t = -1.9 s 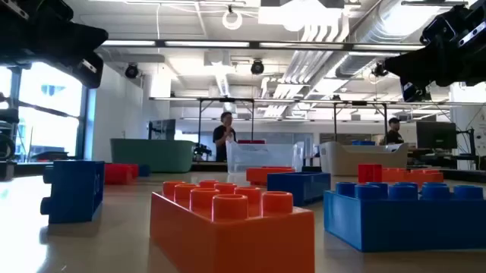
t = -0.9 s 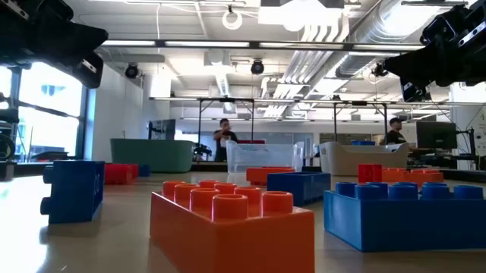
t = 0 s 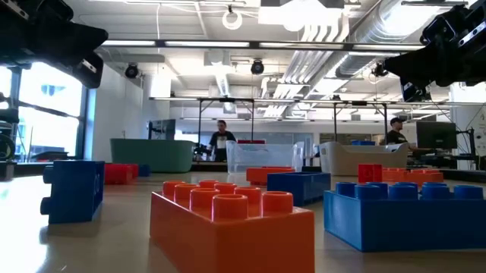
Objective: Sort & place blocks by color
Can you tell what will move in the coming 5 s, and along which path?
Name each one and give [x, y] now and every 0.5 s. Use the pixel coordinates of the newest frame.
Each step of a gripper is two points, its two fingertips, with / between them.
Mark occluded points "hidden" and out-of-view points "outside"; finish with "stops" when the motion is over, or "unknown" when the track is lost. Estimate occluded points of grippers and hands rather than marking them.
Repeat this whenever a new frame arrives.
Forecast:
robot's right gripper: [384, 66]/[384, 66] [384, 66]/[384, 66] [384, 66]/[384, 66] [384, 66]/[384, 66] [384, 66]/[384, 66] [381, 67]/[381, 67] [380, 66]/[380, 66] [380, 24]/[380, 25] outside [349, 22]/[355, 34] [354, 94]/[365, 100]

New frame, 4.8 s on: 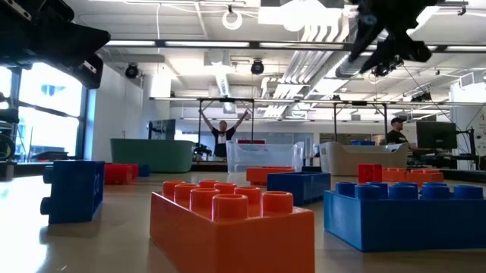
small red block: [370, 174] [370, 174] [370, 174] [370, 174] [370, 174] [370, 174] [369, 174] [359, 151] [345, 122] [353, 123] hidden
robot's left gripper: [113, 38]/[113, 38] [113, 38]/[113, 38] [113, 38]/[113, 38] [113, 39]/[113, 39] [113, 39]/[113, 39] [113, 40]/[113, 40] [115, 41]/[115, 41] [116, 42]/[116, 42] [123, 48]/[123, 48] [124, 50]/[124, 50] [127, 53]/[127, 53]
robot's right gripper: [350, 68]/[360, 77] [356, 123]/[368, 127] [360, 148]/[372, 150] [359, 152]/[371, 153] [359, 158]/[371, 159] [363, 170]/[374, 170] [365, 177]/[371, 177] [340, 155]/[345, 156] [325, 109]/[329, 108] [356, 132]/[361, 131] [351, 129]/[365, 128]

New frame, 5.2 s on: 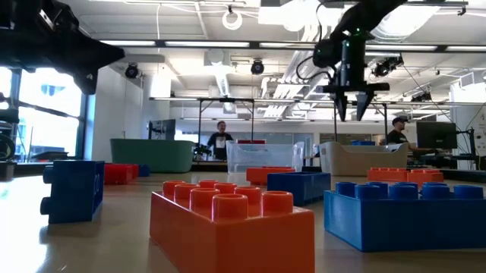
blue block: [133, 171] [133, 171] [133, 171] [133, 171] [133, 171] [133, 171] [133, 171] [133, 171] [133, 171] [137, 161] [157, 125]
robot's left gripper: [128, 55]/[128, 55] [130, 51]/[129, 44] outside [146, 74]/[147, 73] [156, 99]/[158, 99] [143, 139]/[144, 140] [136, 157]/[137, 159] [134, 165]/[133, 170] [133, 169]/[133, 173] [136, 164]/[135, 166] [158, 122]/[159, 123]
robot's right gripper: [342, 121]/[356, 120] [317, 86]/[330, 89] [300, 43]/[311, 49] [294, 37]/[304, 44] [288, 32]/[299, 40] [287, 32]/[298, 39] [287, 32]/[298, 39] [289, 33]/[299, 40] [288, 33]/[299, 40] [286, 30]/[297, 39] [273, 9]/[284, 22]

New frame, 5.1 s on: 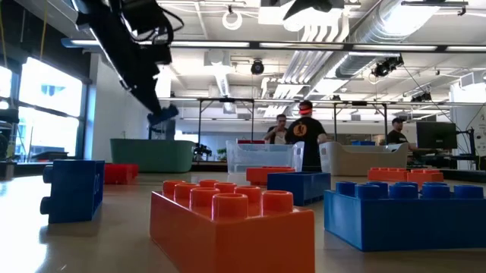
blue block: [163, 115] [168, 100] [158, 124] hidden hidden hidden hidden hidden hidden hidden hidden
orange block: [270, 176] [270, 176] [270, 176] [270, 176] [270, 176] [270, 176] [270, 176] [270, 176] [264, 156] [261, 123] [265, 118]
robot's left gripper: [161, 112]/[162, 113] [163, 99]/[166, 100] [154, 120]/[158, 123] [153, 118]/[159, 122] [163, 93]/[169, 92] [166, 73]/[171, 70] [166, 73]/[171, 70] [165, 74]/[170, 71] [165, 74]/[170, 71] [163, 76]/[170, 71] [162, 77]/[171, 70]
robot's right gripper: [270, 6]/[281, 19] [242, 24]/[255, 38] [224, 58]/[240, 72] [237, 95]/[256, 103] [251, 131]/[268, 133] [258, 146]/[271, 147] [256, 163]/[270, 162] [269, 186]/[280, 183] [267, 168]/[273, 168] [257, 117]/[262, 117] [259, 117]/[262, 117]

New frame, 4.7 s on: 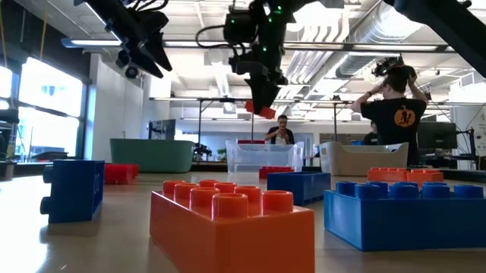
orange block: [260, 110] [268, 124] [276, 137] [278, 151] [276, 168] stops
blue block: [74, 191] [74, 191] [74, 191] [74, 191] [74, 191] [74, 191] [74, 191] [74, 191] [74, 191] [84, 189] [119, 172]
robot's left gripper: [163, 76]/[171, 70] [161, 77]/[172, 69] [166, 74]/[176, 65] [173, 66]/[180, 54] [178, 53]/[178, 43] [178, 35]/[161, 27] [164, 52]/[129, 46] [148, 100]/[97, 98] [134, 168]/[73, 176] [138, 199]/[81, 210] [130, 203]/[112, 207]
robot's right gripper: [258, 114]/[262, 114] [260, 119]/[263, 120] [273, 141]/[275, 142] [276, 143]/[279, 144] [272, 115]/[279, 120] [260, 75]/[271, 84] [251, 65]/[266, 74] [251, 63]/[266, 72] [250, 64]/[266, 72] [252, 62]/[267, 71] [263, 65]/[278, 73]

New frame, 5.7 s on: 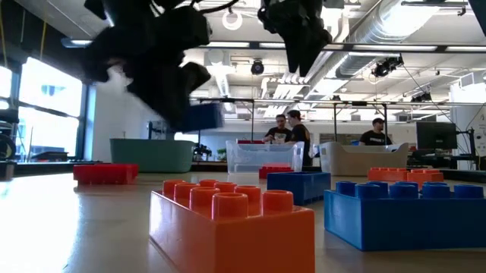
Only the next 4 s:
blue block: [196, 118] [197, 101] [179, 109] [168, 119] [163, 139] hidden hidden hidden hidden
robot's left gripper: [199, 130]/[194, 131] [199, 100]/[199, 101] [173, 112]/[175, 113] [162, 122]/[166, 122] [160, 136]/[166, 136] [162, 135]/[173, 133] [197, 90]/[206, 83] [210, 70]/[218, 62] [203, 75]/[211, 68]
robot's right gripper: [295, 74]/[303, 77] [322, 98]/[326, 95] [361, 120]/[363, 116] [358, 114]/[366, 117] [379, 140]/[390, 140] [375, 144]/[386, 143] [371, 147]/[382, 146] [383, 176]/[393, 171] [392, 186]/[396, 183]

